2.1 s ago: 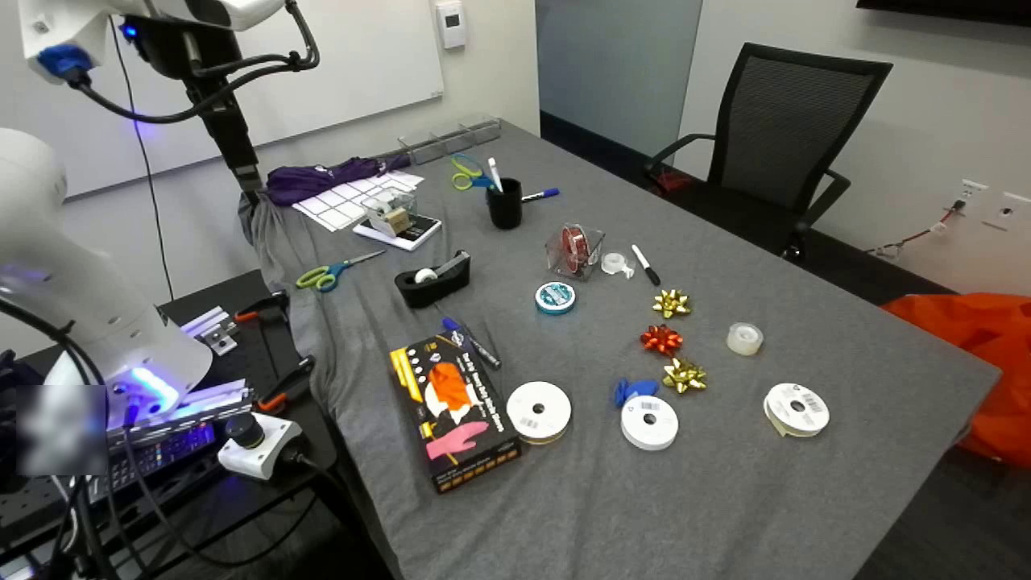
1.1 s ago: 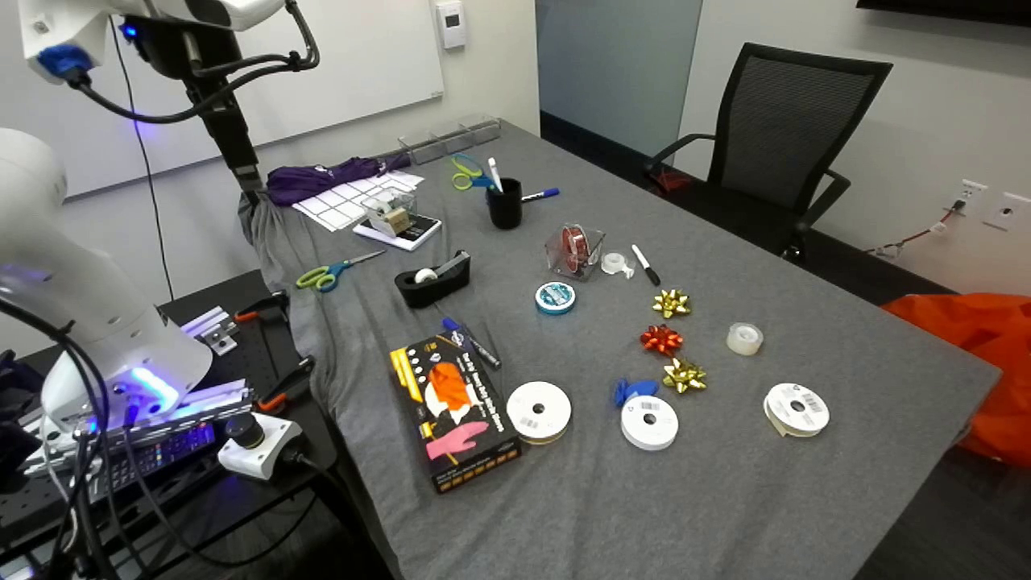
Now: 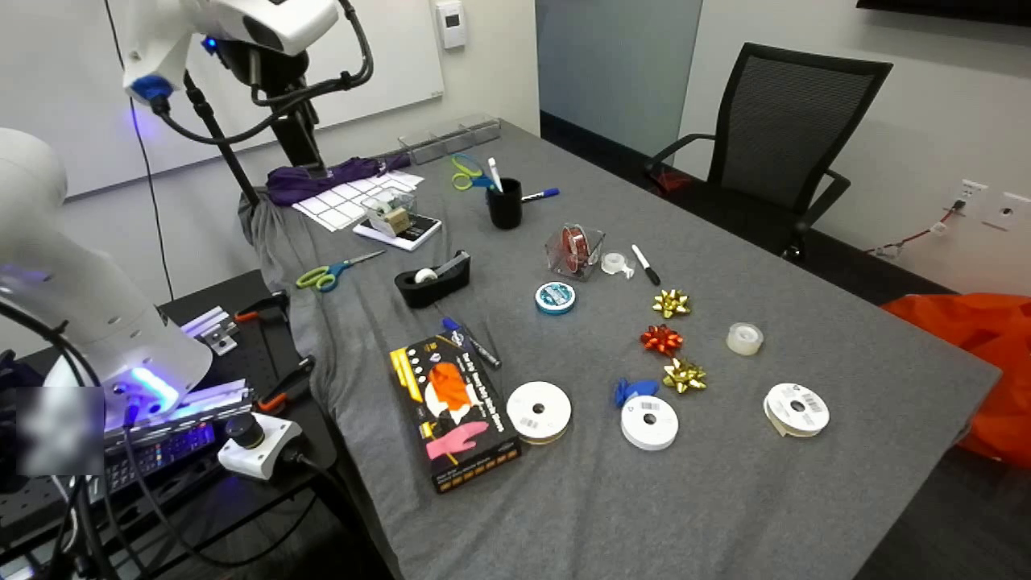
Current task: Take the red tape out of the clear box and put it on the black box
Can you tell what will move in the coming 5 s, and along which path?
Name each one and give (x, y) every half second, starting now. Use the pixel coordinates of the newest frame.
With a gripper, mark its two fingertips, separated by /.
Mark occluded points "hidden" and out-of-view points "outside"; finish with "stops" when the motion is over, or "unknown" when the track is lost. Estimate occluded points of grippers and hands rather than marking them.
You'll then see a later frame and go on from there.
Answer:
gripper: (319, 174)/(310, 127) (402, 167)/(408, 118) (465, 174)/(485, 128) (483, 182)/(510, 139) (483, 190)/(517, 153) (507, 198)/(552, 177) (506, 191)/(554, 185) (539, 203)/(584, 192) (569, 217)/(610, 198) (554, 223)/(593, 207) (551, 223)/(591, 208)

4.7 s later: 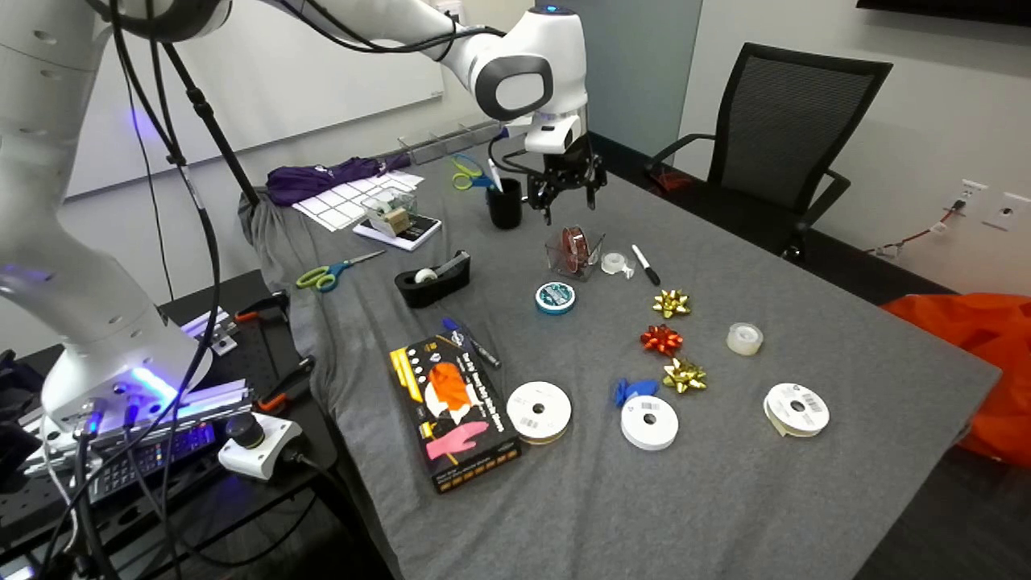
red tape spool: (574, 248) (574, 248) (574, 248) (575, 248) (580, 246) (585, 238) (589, 219) (569, 229) (535, 253) (508, 293) (489, 340)
gripper: (551, 223)/(590, 208) (550, 225)/(590, 211) (554, 239)/(593, 227) (564, 246)/(595, 237) (574, 254)/(587, 250) (576, 249)/(588, 245) (585, 221)/(597, 217) (567, 234)/(578, 229) (531, 259)/(543, 256) (494, 285)/(505, 285) (480, 336)/(493, 338)

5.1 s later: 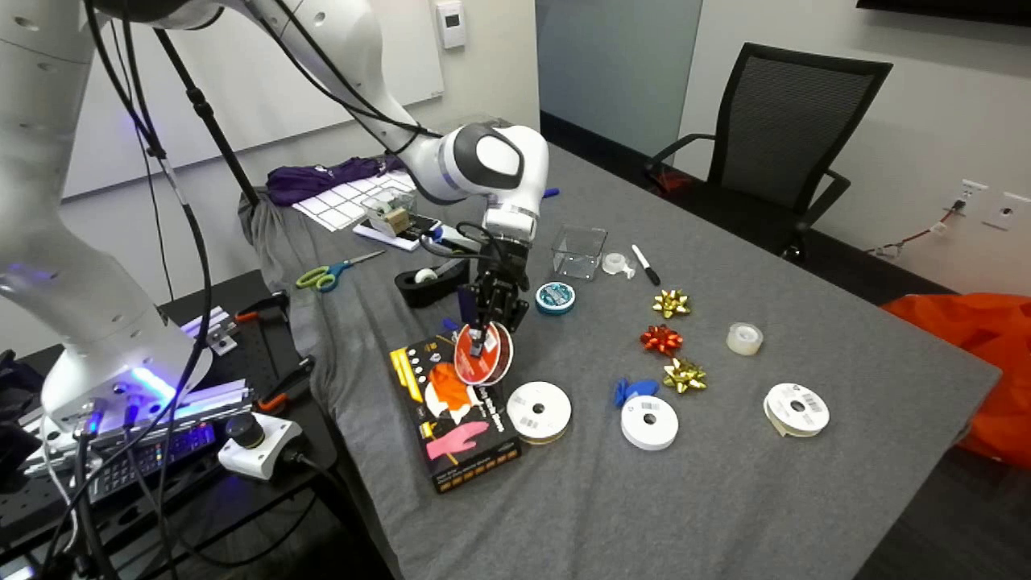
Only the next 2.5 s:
red tape spool: (483, 353) (463, 353) (442, 353) (432, 367) stops
gripper: (480, 353)/(492, 355) (458, 363)/(470, 364) (438, 356)/(452, 357) (426, 362)/(440, 362) (416, 358)/(451, 360) (435, 342)/(475, 336)

